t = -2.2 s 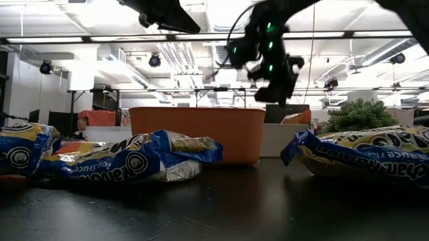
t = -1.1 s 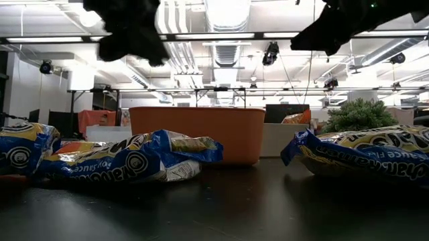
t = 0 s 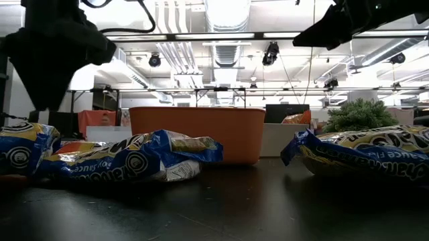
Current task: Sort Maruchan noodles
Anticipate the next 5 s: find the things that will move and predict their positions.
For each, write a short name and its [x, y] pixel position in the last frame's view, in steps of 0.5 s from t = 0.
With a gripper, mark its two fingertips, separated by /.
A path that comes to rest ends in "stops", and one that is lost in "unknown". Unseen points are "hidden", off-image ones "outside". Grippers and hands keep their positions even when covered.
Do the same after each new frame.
left gripper: [39, 110]/[54, 110] [37, 126]/[61, 127] [31, 141]/[72, 142] [40, 143]/[76, 143] [60, 138]/[75, 138] [85, 100]/[91, 98] [82, 144]/[88, 143] [50, 139]/[58, 138] [55, 140]/[65, 139] [60, 141]/[72, 141] [66, 142]/[79, 142]
right gripper: [293, 45]/[293, 41] [293, 45]/[293, 41] [293, 45]/[293, 41] [293, 45]/[293, 41] [293, 45]/[293, 41] [293, 48]/[293, 42] [273, 50]/[273, 44] [265, 51]/[265, 47] [274, 52]/[273, 48] [283, 52]/[282, 48] [292, 53]/[290, 49]

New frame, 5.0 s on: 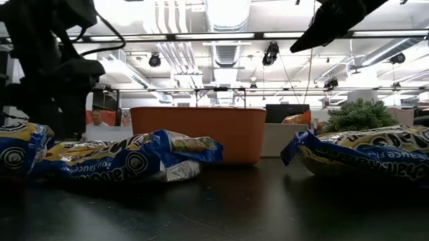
orange chicken ramen packet: [71, 153] [71, 153] [72, 152] [79, 145] [88, 137] [95, 130] [95, 127] [97, 127] [97, 123] [106, 104] [156, 71]
orange plastic bin: [198, 136] [198, 136] [198, 136] [203, 136] [210, 136] [214, 136] stops
left gripper: [66, 142]/[79, 142] [71, 145]/[87, 143] [72, 147]/[86, 145] [87, 134]/[98, 133] [105, 118]/[112, 116] [119, 104]/[124, 101] [119, 100]/[124, 97] [122, 99]/[126, 95] [123, 88]/[127, 85] [129, 55]/[133, 52] [136, 10]/[141, 8]
right gripper: [292, 53]/[290, 49] [289, 50]/[288, 46] [289, 50]/[288, 47] [265, 53]/[263, 48] [235, 57]/[232, 49] [203, 64]/[198, 54] [164, 88]/[152, 75] [127, 109]/[121, 94] [106, 107]/[116, 98] [114, 89]/[119, 84] [158, 57]/[163, 53]

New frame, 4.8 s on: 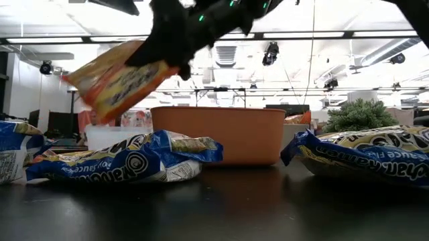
orange chicken ramen packet: [121, 80] [208, 58] [238, 82] [267, 107] [279, 121] [282, 123] [284, 127] [287, 130] stops
left gripper: [135, 15]/[139, 13] [137, 1]/[143, 1] [138, 4]/[142, 2] [138, 6]/[142, 4] [139, 7]/[142, 5] [139, 7]/[142, 5] [139, 7]/[142, 5] [139, 9]/[143, 6] [139, 16]/[145, 13] [139, 28]/[148, 24] [121, 42]/[130, 38]
right gripper: [125, 64]/[129, 60] [208, 45]/[212, 42] [234, 75]/[239, 73] [261, 105]/[266, 104] [271, 118]/[276, 118] [277, 117]/[287, 116] [279, 115]/[290, 114] [282, 102]/[292, 102] [283, 87]/[290, 85] [282, 75]/[284, 66] [284, 73]/[286, 62]

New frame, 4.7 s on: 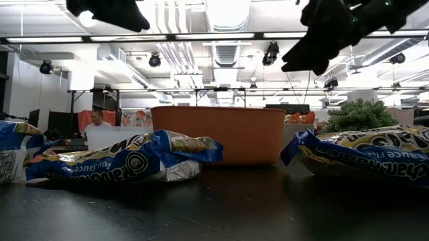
blue soy sauce ramen packet: [7, 151] [7, 151] [7, 151] [7, 151] [7, 153] [5, 157] [8, 158] [29, 151] [70, 139] [128, 131] [139, 129]
blue soy sauce ramen packet: [129, 159] [129, 159] [129, 159] [129, 159] [129, 159] [129, 159] [132, 159] [141, 158] [146, 158] stops
left gripper: [139, 32]/[149, 28] [109, 48]/[118, 45] [79, 64]/[87, 62] [50, 81]/[64, 86] [26, 113]/[51, 124] [16, 150]/[39, 153] [31, 152]/[44, 152] [65, 130]/[73, 129] [92, 100]/[97, 98] [120, 64]/[124, 61] [128, 73]/[141, 69]
right gripper: [282, 70]/[282, 59] [286, 76]/[289, 64] [291, 81]/[296, 70] [295, 85]/[301, 72] [295, 83]/[303, 69] stops

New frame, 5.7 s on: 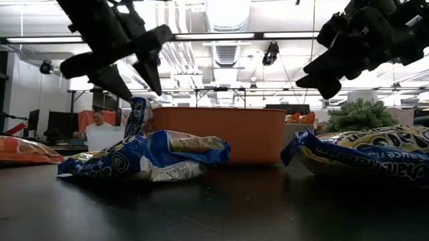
blue soy sauce ramen packet: [139, 129] [136, 129] [131, 128] [153, 74] [229, 11] [226, 18] [224, 22] [224, 21] [235, 19] [249, 17] [263, 15]
left gripper: [132, 102]/[160, 96] [127, 114]/[153, 114] [133, 112]/[140, 114] [147, 56]/[153, 56] outside outside outside outside outside outside outside
right gripper: [295, 84]/[303, 70] [295, 84]/[303, 70] [295, 84]/[303, 70] [295, 84]/[303, 70] [290, 23]/[307, 7] [272, 9]/[286, 2] [258, 14]/[268, 5] [249, 18]/[256, 14] [261, 16]/[265, 12] [277, 14]/[280, 9] [293, 11]/[295, 5]

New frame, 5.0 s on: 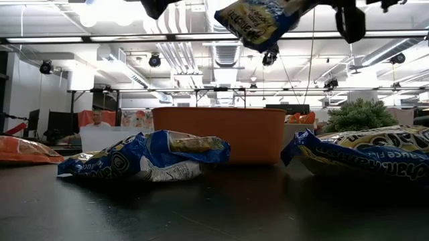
blue soy sauce ramen packet: [263, 15] hidden hidden hidden hidden hidden hidden hidden [185, 38] [178, 41] [170, 43]
left gripper: outside outside outside outside outside outside outside outside [179, 27]/[178, 23] [171, 31]/[170, 26] [163, 34]/[162, 29]

